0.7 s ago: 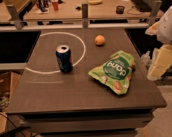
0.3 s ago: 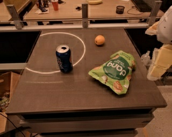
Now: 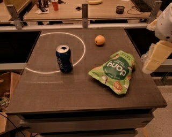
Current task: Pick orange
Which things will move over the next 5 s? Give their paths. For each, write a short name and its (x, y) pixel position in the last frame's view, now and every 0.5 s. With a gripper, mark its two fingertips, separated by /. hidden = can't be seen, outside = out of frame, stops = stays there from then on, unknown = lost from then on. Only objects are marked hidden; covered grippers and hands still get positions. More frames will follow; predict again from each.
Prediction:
robot gripper: (146, 72)/(148, 28) (138, 57)/(146, 25) (132, 47)/(145, 24) (127, 40)/(142, 24) (123, 38)/(138, 24) (118, 40)/(132, 26) (111, 44)/(124, 29) (104, 47)/(116, 31) (98, 48)/(108, 33) (92, 45)/(101, 32) (93, 46)/(101, 33)

